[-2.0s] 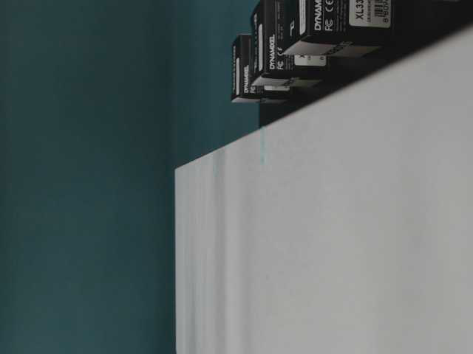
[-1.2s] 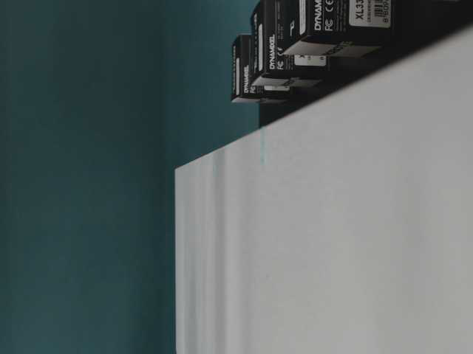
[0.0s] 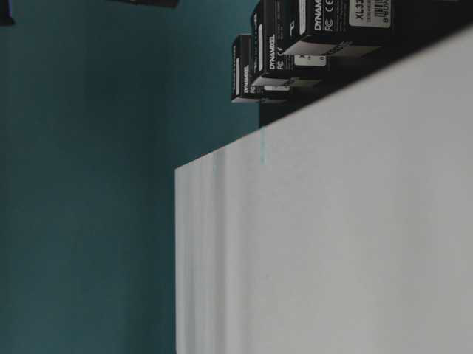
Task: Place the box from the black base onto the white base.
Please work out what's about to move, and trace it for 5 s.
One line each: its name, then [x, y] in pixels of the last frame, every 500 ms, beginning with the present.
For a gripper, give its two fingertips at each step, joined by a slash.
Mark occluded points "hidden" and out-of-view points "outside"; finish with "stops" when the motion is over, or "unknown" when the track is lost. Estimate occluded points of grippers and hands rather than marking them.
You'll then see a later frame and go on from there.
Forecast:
black Dynamixel box: [262, 69] [262, 69] [262, 69] [262, 70] [262, 70] [263, 72] [263, 73] [263, 74] [236, 65] [194, 78] [140, 126]
black robot gripper: [185, 0]/[177, 4] [221, 9]/[213, 28] [234, 23]/[227, 42] [237, 25]/[230, 44] [239, 28]/[233, 46] [248, 37]/[241, 54] [260, 51]/[253, 67] [273, 65]/[265, 80] [249, 62]/[243, 76] [208, 78]/[203, 89] [152, 129]/[148, 135]

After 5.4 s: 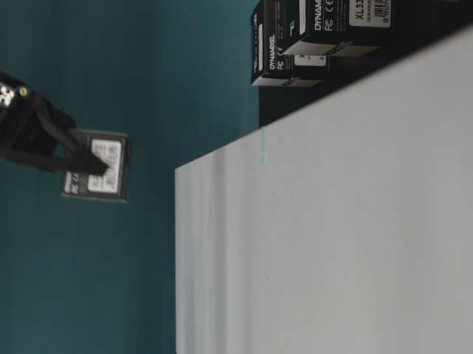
black Dynamixel box: [97, 165] [127, 190] [147, 190] [151, 198] stops
black robot gripper: [107, 170]/[104, 172] [138, 195]/[135, 194] [160, 195]/[157, 194] [164, 202]/[160, 200] [171, 201]/[164, 198] [172, 203]/[164, 200] [135, 203]/[127, 202] [59, 165]/[53, 167] [27, 94]/[21, 97] outside outside

